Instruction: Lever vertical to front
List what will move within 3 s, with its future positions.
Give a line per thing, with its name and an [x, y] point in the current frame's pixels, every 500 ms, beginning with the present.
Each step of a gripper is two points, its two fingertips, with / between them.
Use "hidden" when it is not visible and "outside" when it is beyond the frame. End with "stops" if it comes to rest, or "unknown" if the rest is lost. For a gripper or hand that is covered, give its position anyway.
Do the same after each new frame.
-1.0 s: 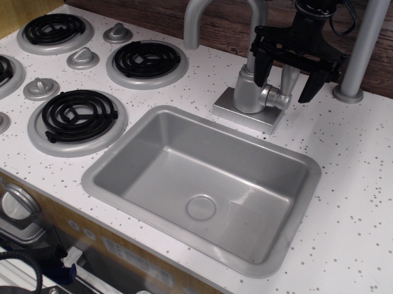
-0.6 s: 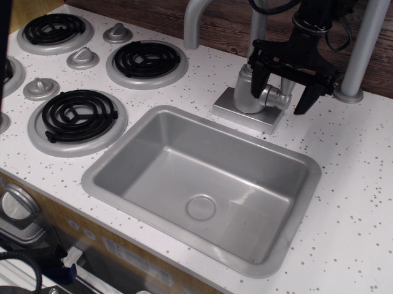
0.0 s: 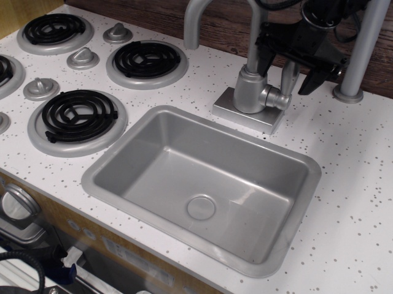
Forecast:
silver faucet lever: [288, 82] [288, 82] [288, 83] [283, 92] [280, 100] [278, 106] [275, 113]
black robot gripper: [262, 75]/[302, 94] [265, 72]/[303, 89] [273, 76]/[299, 87] [269, 93]/[291, 100] [264, 107]/[287, 114] [261, 119]/[283, 125] [257, 131]/[280, 136]

